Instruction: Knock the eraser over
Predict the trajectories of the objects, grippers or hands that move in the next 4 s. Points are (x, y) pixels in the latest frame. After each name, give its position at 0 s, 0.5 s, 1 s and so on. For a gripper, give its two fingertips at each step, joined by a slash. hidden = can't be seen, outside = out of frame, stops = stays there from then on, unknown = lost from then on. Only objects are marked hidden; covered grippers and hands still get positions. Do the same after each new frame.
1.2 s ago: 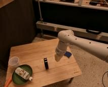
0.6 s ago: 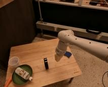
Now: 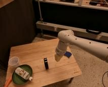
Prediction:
black eraser with white stripes: (46, 63) (46, 63) (46, 63) (46, 63) (46, 63) (43, 68) (40, 72) stops
robot's right gripper: (58, 61)/(57, 62) (58, 61)/(57, 62) (58, 61)/(57, 62) (57, 64)/(55, 65) (51, 64)/(50, 65) (46, 65)/(45, 66) (44, 62)/(43, 63) (45, 62)/(44, 63) (45, 62)/(44, 63)

